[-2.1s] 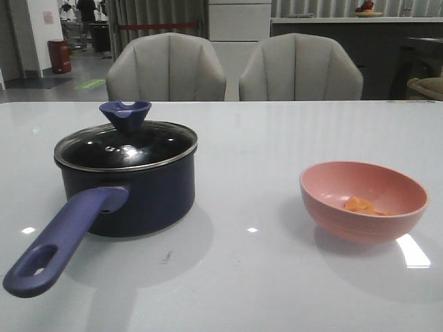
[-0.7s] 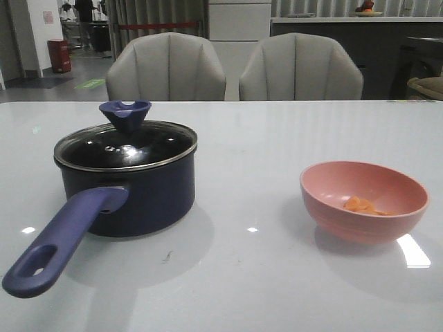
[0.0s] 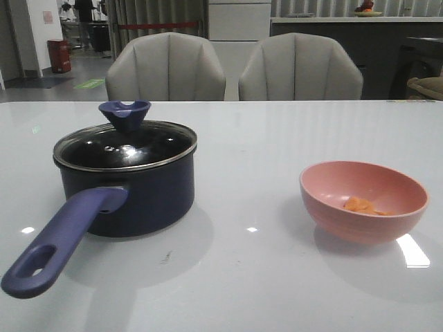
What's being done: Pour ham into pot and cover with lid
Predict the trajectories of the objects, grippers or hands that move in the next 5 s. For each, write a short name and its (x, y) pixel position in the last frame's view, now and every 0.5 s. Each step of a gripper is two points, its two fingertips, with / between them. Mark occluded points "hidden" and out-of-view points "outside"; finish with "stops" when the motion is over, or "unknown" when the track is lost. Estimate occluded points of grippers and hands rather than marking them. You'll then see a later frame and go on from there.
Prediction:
glass lid with blue knob: (126, 141) (126, 141) (126, 141) (126, 141) (126, 141) (126, 141) (126, 139) (127, 131) (85, 100) (7, 103) (2, 176)
robot's left gripper: outside outside (6, 70)/(68, 66) (137, 129)/(184, 129) (144, 140)/(190, 141) (155, 153)/(202, 153) (157, 171)/(200, 171) (161, 161)/(196, 161) (119, 126)/(156, 125) outside/(32, 140) outside/(1, 227)

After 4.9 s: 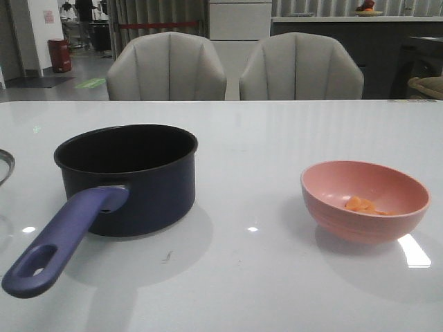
glass lid with blue knob: (1, 167) (4, 207) stops
robot's left gripper: outside outside/(8, 259) outside/(16, 262) outside/(17, 238) outside/(25, 169) outside outside outside stops
robot's right gripper: outside outside outside outside outside outside outside outside outside outside (404, 134)/outside

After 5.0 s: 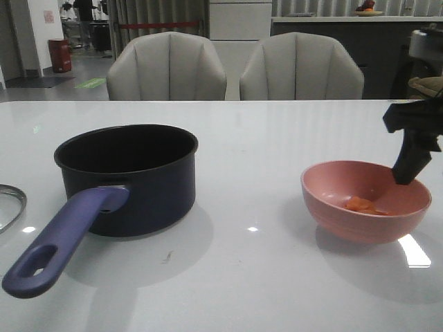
pink bowl: (364, 201) (344, 172) (324, 142) (269, 87) (163, 37) (126, 62) (127, 96) (126, 78) (156, 67) (243, 66) (327, 129)
orange ham slices: (365, 208) (346, 180) (326, 152) (271, 100) (165, 65) (139, 103) (143, 150) hidden hidden hidden hidden
robot's right gripper: (403, 135)/outside (387, 165)/(411, 169) (381, 150)/(397, 153) (299, 45)/(312, 49) outside outside (140, 14)/outside (123, 9)/outside outside outside (361, 70)/(374, 69)

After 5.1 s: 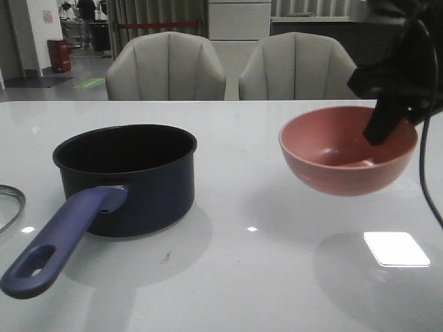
pink bowl: (348, 150) (348, 170) (348, 190) (347, 202) stops
robot's left gripper: outside outside outside outside outside outside outside outside outside/(9, 185) outside/(8, 218) outside/(14, 235)
robot's right gripper: (363, 97)/(377, 97) (356, 155)/(370, 155) (343, 139)/(373, 140) (379, 24)/(416, 27) outside outside outside stops

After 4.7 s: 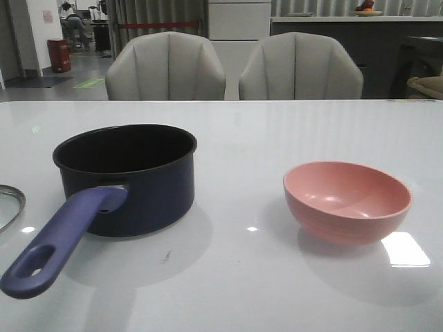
glass lid with blue knob: (4, 207) (4, 207) (4, 207) (6, 130) (96, 106) (111, 116) (121, 127) (123, 142) stops
robot's left gripper: outside/(12, 228) outside/(16, 252) outside/(9, 262) outside/(21, 178) (128, 137)/(160, 138) (155, 159)/(186, 161) (155, 160)/(187, 163) (160, 175)/(191, 178) (164, 145)/(204, 147) (108, 71)/(158, 71) outside/(17, 86)

